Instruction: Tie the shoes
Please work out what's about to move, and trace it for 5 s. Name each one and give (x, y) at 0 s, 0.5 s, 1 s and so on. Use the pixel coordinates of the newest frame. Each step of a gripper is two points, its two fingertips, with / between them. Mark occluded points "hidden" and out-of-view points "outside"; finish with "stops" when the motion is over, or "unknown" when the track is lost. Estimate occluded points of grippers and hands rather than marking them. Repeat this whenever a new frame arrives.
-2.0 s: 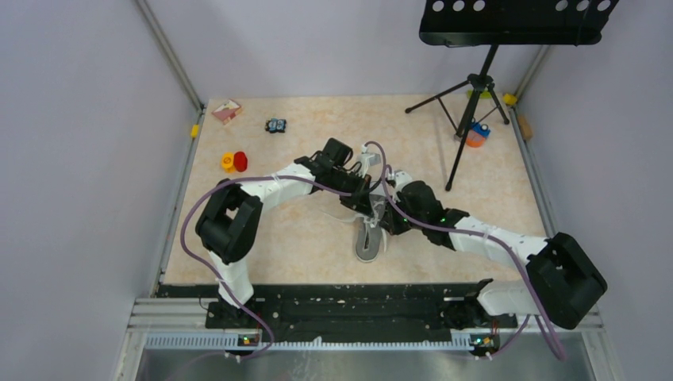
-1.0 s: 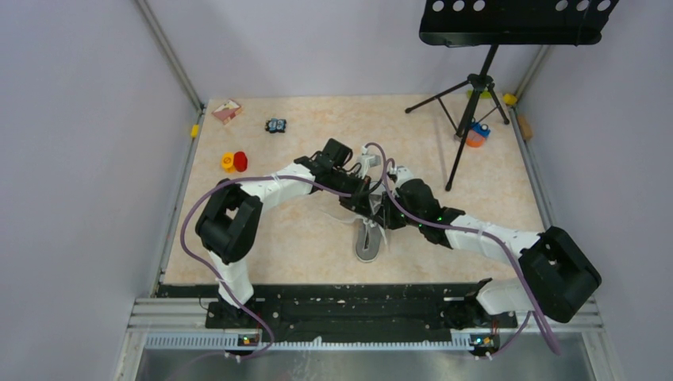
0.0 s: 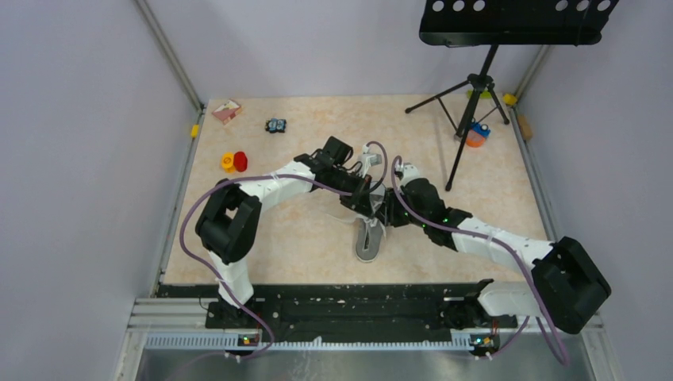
robot's right gripper: (376, 213)/(382, 212) (373, 213)/(380, 212) (378, 210)/(385, 210) (380, 214)/(386, 214) (381, 219)/(388, 219) (385, 219)/(393, 220) (382, 223)/(389, 223) (383, 229)/(391, 226) (380, 227)/(394, 219) (380, 233)/(385, 229) (381, 228)/(381, 228)

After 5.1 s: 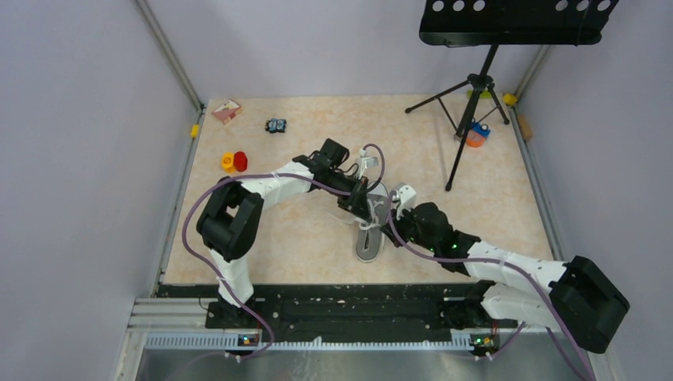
robot's left gripper: (371, 220)/(371, 220) (373, 219)/(373, 219) (372, 223)/(372, 223) (372, 229)/(372, 229) (371, 233)/(371, 233) (371, 235)/(371, 235) (374, 227)/(374, 227) stops
robot's right gripper: (380, 227)/(380, 227) (371, 219)/(371, 219) (371, 214)/(371, 214) (376, 215)/(376, 215) (383, 216)/(387, 216) (382, 218)/(384, 218) (382, 231)/(388, 229) (381, 235)/(389, 231) (380, 228)/(380, 228) (379, 224)/(379, 224) (372, 224)/(372, 224)

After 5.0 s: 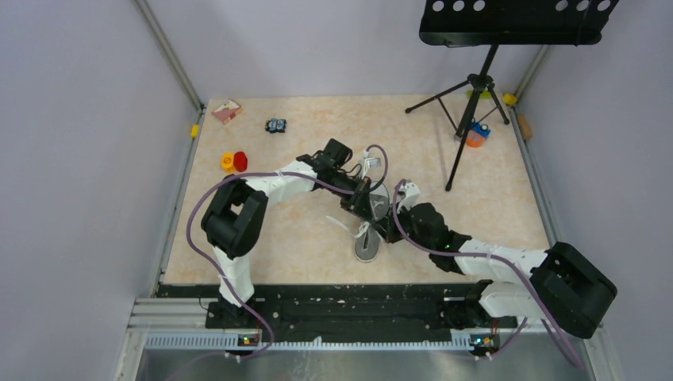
robot's left gripper: (375, 222)/(375, 222) (372, 231)/(372, 231) (372, 233)/(372, 233) (372, 234)/(372, 234) (374, 236)/(374, 236) (375, 234)/(375, 234) (375, 234)/(375, 234) (376, 233)/(376, 233) stops
robot's right gripper: (372, 223)/(372, 223) (371, 217)/(371, 217) (374, 221)/(375, 221) (382, 225)/(387, 225) (382, 220)/(384, 220) (379, 224)/(381, 224) (383, 219)/(383, 219) (385, 228)/(388, 228) (377, 231)/(382, 231) (375, 230)/(382, 230) (376, 226)/(376, 226)

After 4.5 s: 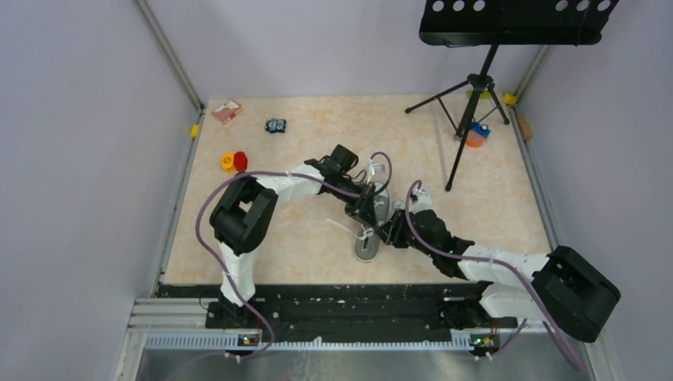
robot's right gripper: (375, 230)/(382, 230) (376, 226)/(376, 226) (382, 224)/(382, 225) (386, 227)/(388, 229) (381, 231)/(383, 234) (381, 229)/(383, 232) (382, 225)/(382, 225) (379, 227)/(379, 227) (374, 220)/(374, 220) stops

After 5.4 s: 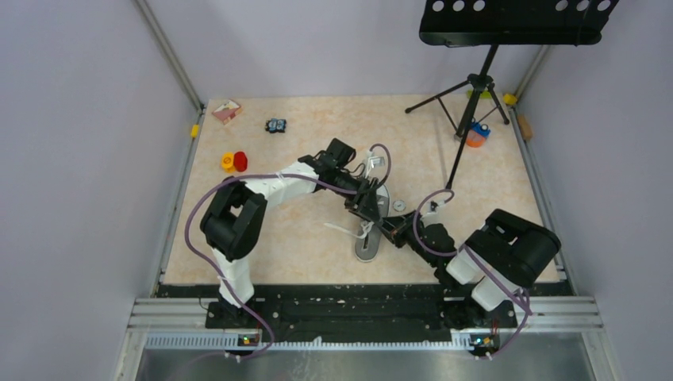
robot's left gripper: (377, 222)/(383, 223) (378, 222)/(379, 222) (376, 221)/(383, 222) (380, 220)/(380, 220) (379, 223)/(379, 223) (375, 225)/(379, 226) (371, 223)/(379, 225) (365, 223)/(377, 226) (370, 221)/(370, 221) (375, 227)/(375, 227) (381, 235)/(382, 236)

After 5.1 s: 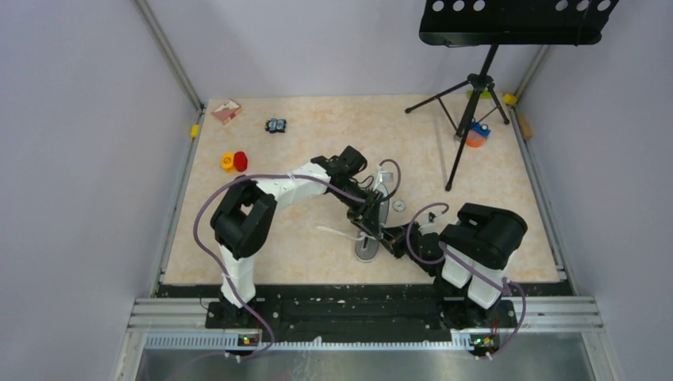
robot's left gripper: (378, 237)/(381, 237) (376, 230)/(381, 231) (371, 220)/(375, 221) (370, 233)/(370, 233) (369, 229)/(371, 230) (366, 229)/(373, 233) (370, 226)/(376, 232) (370, 228)/(376, 235) (372, 230)/(373, 231) (370, 228)/(370, 228) (367, 223)/(367, 223)
robot's right gripper: (373, 229)/(373, 229) (372, 228)/(372, 228) (374, 231)/(374, 231) (374, 228)/(374, 228) (375, 227)/(375, 227) (375, 227)/(375, 227) (375, 227)/(375, 227) (375, 227)/(375, 227) (376, 226)/(376, 226) (376, 221)/(377, 226) (380, 209)/(379, 214)

